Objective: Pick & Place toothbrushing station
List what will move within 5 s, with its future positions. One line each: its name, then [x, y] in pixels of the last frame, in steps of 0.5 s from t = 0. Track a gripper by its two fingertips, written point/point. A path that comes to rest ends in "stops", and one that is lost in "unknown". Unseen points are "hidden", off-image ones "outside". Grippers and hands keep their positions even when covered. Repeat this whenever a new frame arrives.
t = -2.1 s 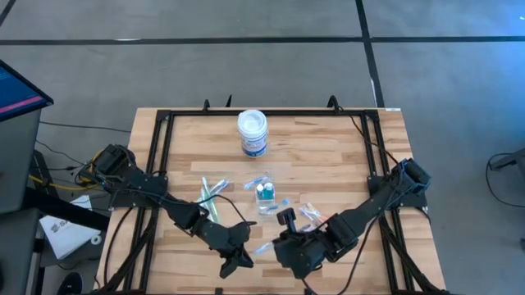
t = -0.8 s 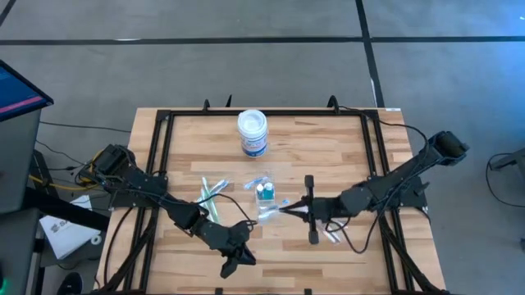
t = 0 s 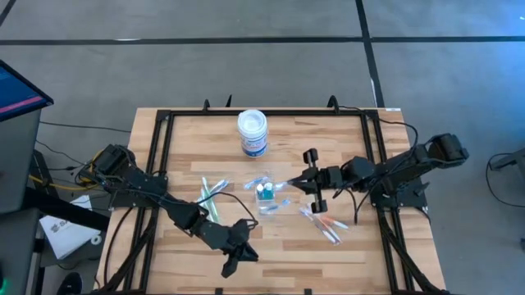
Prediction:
blue wrapped toothbrush: [288, 183] [278, 175] [270, 173] [261, 171] [257, 170] [255, 170] stops
robot's right gripper: [287, 181]/[287, 181] [276, 175]/[276, 175] [269, 173]/[269, 173] [255, 170]/[255, 170] [253, 169]/[253, 169] [252, 169]/[252, 169] [252, 170]/[252, 170] [250, 167]/[250, 167] [246, 170]/[246, 170] [247, 171]/[247, 171] [251, 171]/[251, 171]

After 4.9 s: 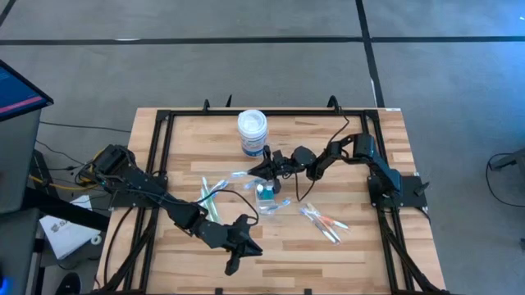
robot's left gripper: [262, 252]/[262, 254] [262, 252]/[262, 254] [262, 252]/[262, 255] [261, 251]/[260, 253] [250, 224]/[250, 225] [245, 205]/[245, 205] [240, 198]/[240, 198] [225, 204]/[225, 204] [206, 198]/[206, 198] [200, 198]/[204, 199] [200, 194]/[206, 197]
robot's right gripper: [248, 171]/[248, 171] [252, 171]/[252, 171] [252, 173]/[251, 169] [253, 173]/[251, 167] [257, 172]/[255, 166] [258, 179]/[256, 173] [262, 189]/[259, 182] [271, 194]/[268, 187] [280, 199]/[277, 193] stops

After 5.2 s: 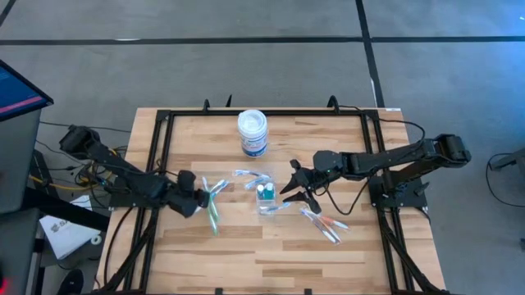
green wrapped toothbrush: [210, 211] [210, 211] [200, 209] [199, 208] [207, 206] [214, 202] [221, 197] [227, 196] [240, 199] [249, 199] [257, 198]
robot's left gripper: [199, 193]/[206, 195] [200, 191]/[207, 192] [201, 191]/[204, 191] [203, 192]/[203, 192] [207, 187]/[207, 187] [215, 182]/[215, 182] [220, 174]/[220, 174] [224, 177]/[225, 177] [235, 183]/[235, 183] [256, 187]/[256, 187] [264, 184]/[264, 184]
robot's right gripper: [283, 201]/[280, 195] [283, 201]/[280, 195] [283, 201]/[281, 195] [283, 201]/[281, 195] [284, 201]/[281, 195] [283, 201]/[281, 195] [283, 201]/[281, 195] [283, 201]/[281, 195] [276, 199]/[274, 192] [271, 196]/[268, 190] [270, 195]/[268, 189]

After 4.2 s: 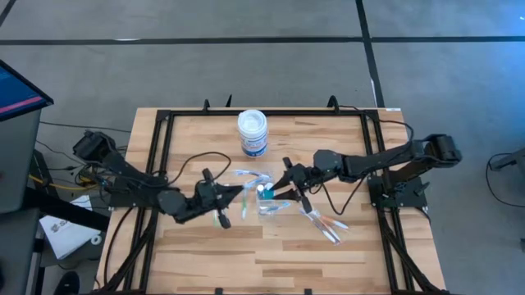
green wrapped toothbrush: [244, 200] [252, 199] [260, 198] [265, 197] [265, 196] [265, 194] [266, 193] [266, 193] [264, 185] [266, 175] [267, 165]
robot's left gripper: [244, 185]/[244, 185] [261, 187]/[261, 187] [265, 184]/[265, 184] [266, 184]/[266, 184] [266, 183]/[266, 183] [266, 184]/[266, 184] [266, 185]/[266, 185] [261, 179]/[262, 180] [258, 188]/[259, 190] stops
robot's right gripper: [272, 198]/[270, 192] [271, 196]/[268, 190] [270, 195]/[267, 188] [270, 194]/[267, 187] [265, 200]/[262, 193] [260, 199]/[257, 192] [260, 196]/[259, 195] [261, 197]/[261, 197] [259, 182]/[259, 182] [261, 167]/[261, 167] [263, 154]/[263, 154]

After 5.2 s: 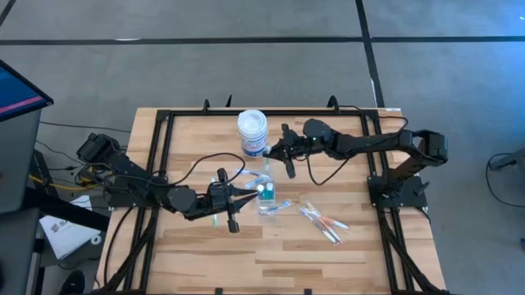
green wrapped toothbrush: [267, 161] [266, 165] [264, 168] [263, 172] [264, 174] [265, 172] [266, 170] stops
robot's right gripper: [263, 154]/[263, 154] [262, 157]/[262, 157] [259, 161]/[259, 160] [260, 165]/[259, 163] [262, 172]/[261, 168] [262, 173]/[261, 164] [267, 167]/[266, 159] [280, 166]/[278, 158] [299, 187]/[296, 180] [314, 202]/[313, 195] [321, 209]/[321, 202]

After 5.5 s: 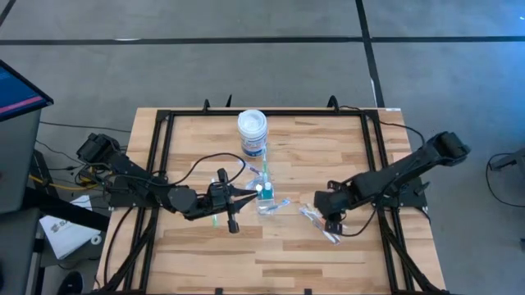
orange wrapped toothbrush: [326, 219] [326, 219] [326, 219] [326, 219] [325, 218] [325, 216] [324, 214] [319, 212] [308, 208] [305, 201] [298, 198]
robot's left gripper: [258, 192]/[258, 194] [258, 192]/[258, 194] [258, 192]/[258, 194] [258, 192]/[258, 194] [258, 192]/[258, 194] [258, 192]/[258, 194] [258, 192]/[258, 194] [258, 192]/[258, 194] [259, 194]/[259, 196] [268, 193]/[268, 195] [274, 192]/[274, 197]
robot's right gripper: [324, 217]/[324, 210] [321, 214]/[322, 208] [323, 217]/[324, 211] [322, 218]/[323, 214] [322, 216]/[322, 216] [321, 214]/[321, 214] [319, 212]/[319, 212] [312, 210]/[312, 210] [303, 207]/[303, 207] [298, 198]/[298, 198] [292, 196]/[292, 196]

